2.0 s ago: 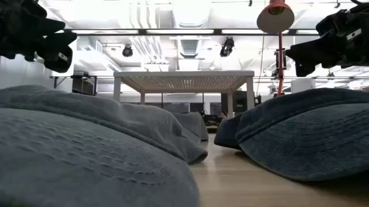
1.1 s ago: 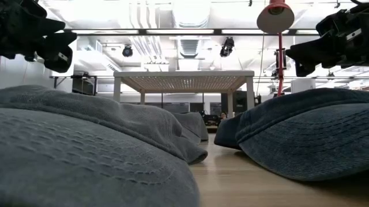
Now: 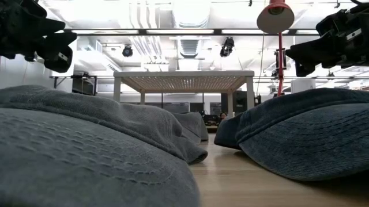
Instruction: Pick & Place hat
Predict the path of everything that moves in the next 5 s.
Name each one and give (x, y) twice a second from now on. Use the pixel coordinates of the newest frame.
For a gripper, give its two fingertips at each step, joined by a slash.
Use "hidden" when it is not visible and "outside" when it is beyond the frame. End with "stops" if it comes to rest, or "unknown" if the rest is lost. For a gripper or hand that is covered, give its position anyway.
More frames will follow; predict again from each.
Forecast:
robot's right gripper: (291, 48)/(286, 52) (288, 50)/(285, 53) (287, 49)/(285, 54) (287, 46)/(285, 51) (301, 11)/(299, 16) (332, 57)/(333, 61) (358, 59)/(359, 67) outside (365, 86)/outside (359, 123)/outside (361, 147)/outside

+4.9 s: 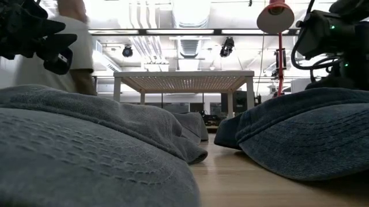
dark blue baseball cap: hidden hidden hidden (320, 77) (304, 30) (242, 13) (206, 45) (209, 55) (212, 62) stops
robot's right gripper: (359, 147)/outside (361, 144)/(363, 144) (350, 117)/(350, 117) (328, 73)/(328, 73) (299, 22)/(300, 22) (241, 3)/(241, 3) (209, 36)/(209, 37) (213, 55)/(214, 56) (212, 57)/(214, 59) (211, 56)/(213, 58) (211, 55)/(213, 57)

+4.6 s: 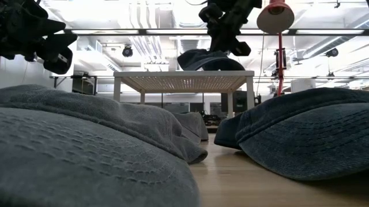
robot's right gripper: (211, 55)/(213, 57) (211, 55)/(213, 57) (209, 53)/(214, 58) (211, 44)/(215, 49) (243, 12)/(246, 17) outside outside outside outside outside outside

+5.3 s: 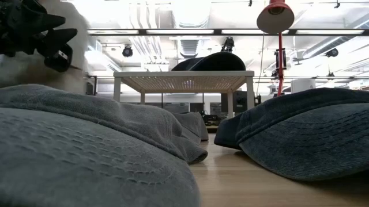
dark blue baseball cap: hidden hidden (347, 19) (334, 14) (291, 11) (250, 9) (223, 17) (211, 30) (211, 43) (212, 56) (214, 59)
robot's right gripper: outside outside outside outside outside outside (219, 6)/(219, 7) (211, 29)/(211, 29) (208, 45)/(208, 45) (212, 50)/(212, 50) (211, 56)/(211, 56)

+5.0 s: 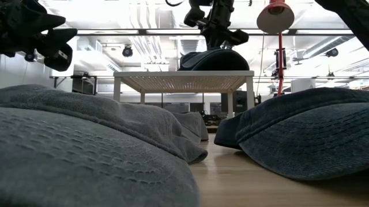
robot's right gripper: (211, 56)/(211, 56) (210, 55)/(210, 55) (207, 53)/(212, 55) (202, 39)/(208, 43) (213, 28)/(217, 31) outside outside outside outside outside (357, 68)/outside

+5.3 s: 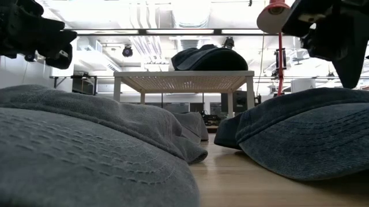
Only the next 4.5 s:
dark blue baseball cap: (304, 133) (304, 133) (304, 129) (298, 89) (279, 14) (247, 4) (215, 8) (205, 23) (206, 29) (207, 35)
robot's left gripper: (73, 33)/(62, 25) (73, 34)/(62, 27) (74, 36)/(62, 28) (73, 36)/(62, 28) (74, 36)/(62, 28) (74, 36)/(62, 28) (74, 36)/(63, 29) (77, 38)/(67, 31) stops
robot's right gripper: (355, 87)/outside (347, 109)/outside (347, 145)/outside (364, 125)/(366, 125) (294, 12)/(295, 13) (255, 3)/(256, 4) (224, 15)/(225, 16) (221, 38)/(223, 39) (218, 54)/(219, 54) (225, 47)/(226, 48)

